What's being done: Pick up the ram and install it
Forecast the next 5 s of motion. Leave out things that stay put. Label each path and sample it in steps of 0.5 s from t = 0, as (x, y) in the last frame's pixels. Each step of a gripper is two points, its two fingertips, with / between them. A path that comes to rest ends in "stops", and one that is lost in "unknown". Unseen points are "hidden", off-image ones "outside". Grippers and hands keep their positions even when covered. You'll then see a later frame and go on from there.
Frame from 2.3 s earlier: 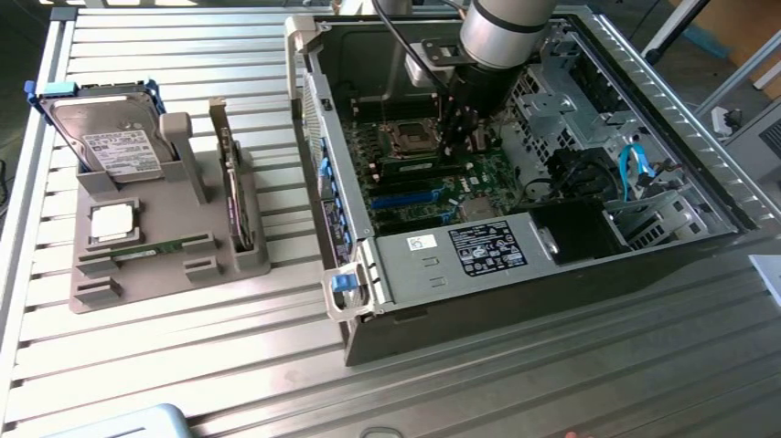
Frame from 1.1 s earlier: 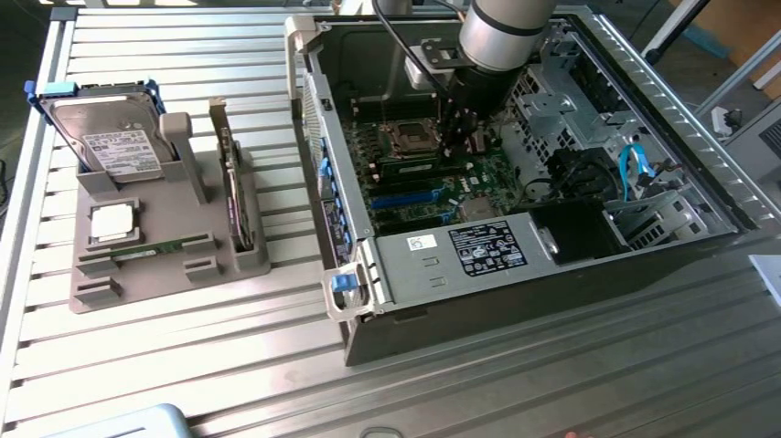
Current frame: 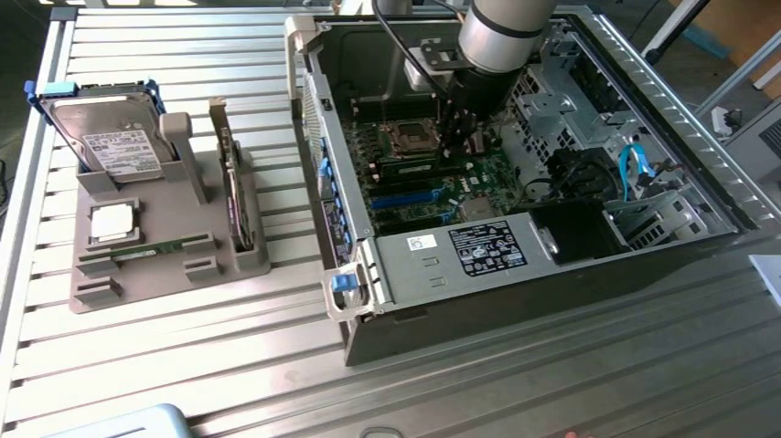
gripper: (445, 158)/(446, 160) (445, 159)/(445, 160) (445, 160)/(445, 161) (444, 160)/(445, 161) (444, 160)/(445, 161) (442, 155)/(447, 167) (442, 155)/(447, 167) (444, 151)/(449, 164) (447, 142)/(452, 155) (450, 135)/(455, 148) (452, 130)/(457, 142)

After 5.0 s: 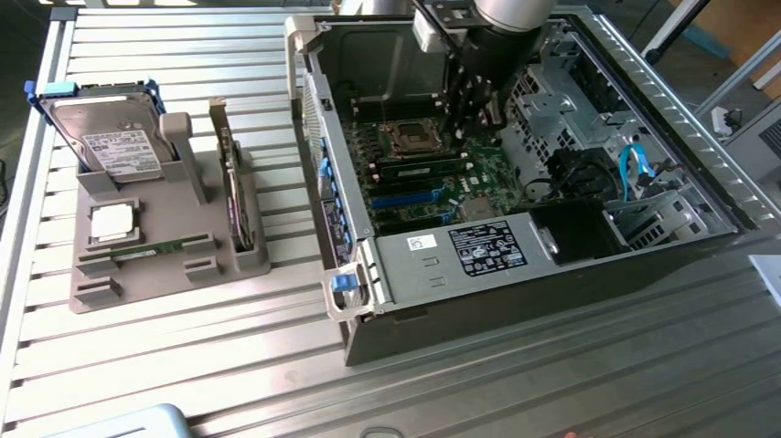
gripper: (452, 130)/(457, 142) (455, 122)/(460, 135) (458, 113)/(464, 126) (461, 104)/(467, 117) (462, 104)/(468, 117) (462, 104)/(468, 117) (462, 104)/(468, 117) (465, 110)/(465, 110) stops

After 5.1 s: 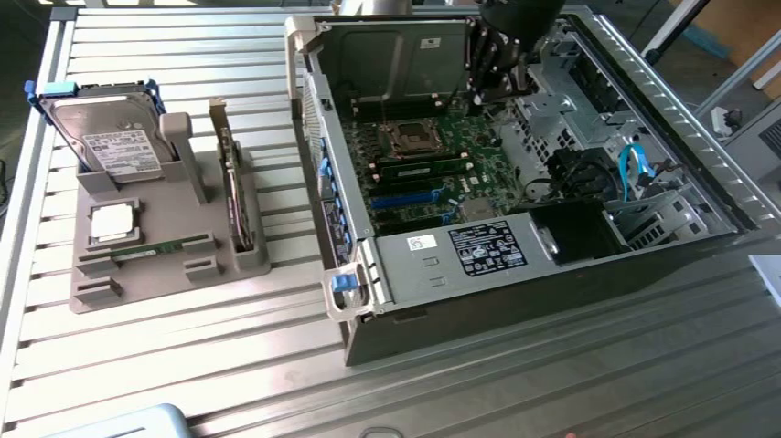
gripper: (474, 110)/(474, 110) (491, 108)/(491, 108) (505, 107)/(505, 107) (503, 107)/(504, 107) (495, 108)/(495, 108) (494, 110)/(494, 110) (492, 115)/(492, 115) (489, 120)/(489, 120) (487, 125)/(487, 125) (484, 131)/(484, 131) (482, 134)/(482, 135)

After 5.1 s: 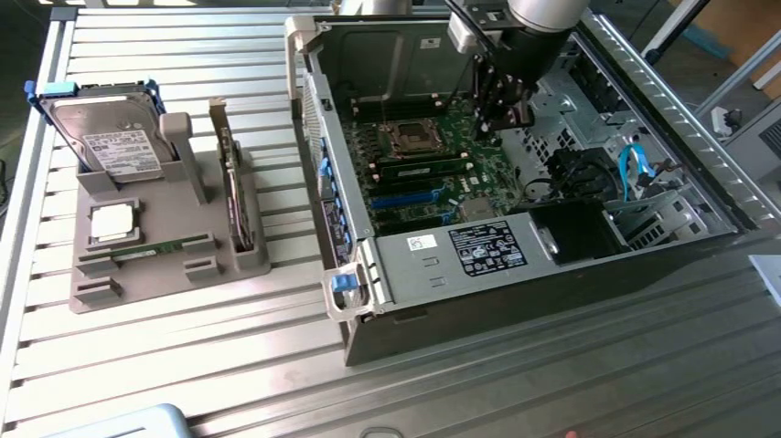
gripper: (482, 135)/(482, 135) (480, 140)/(480, 140) (478, 144)/(478, 144) (476, 148)/(476, 148) (474, 152)/(474, 152) stops

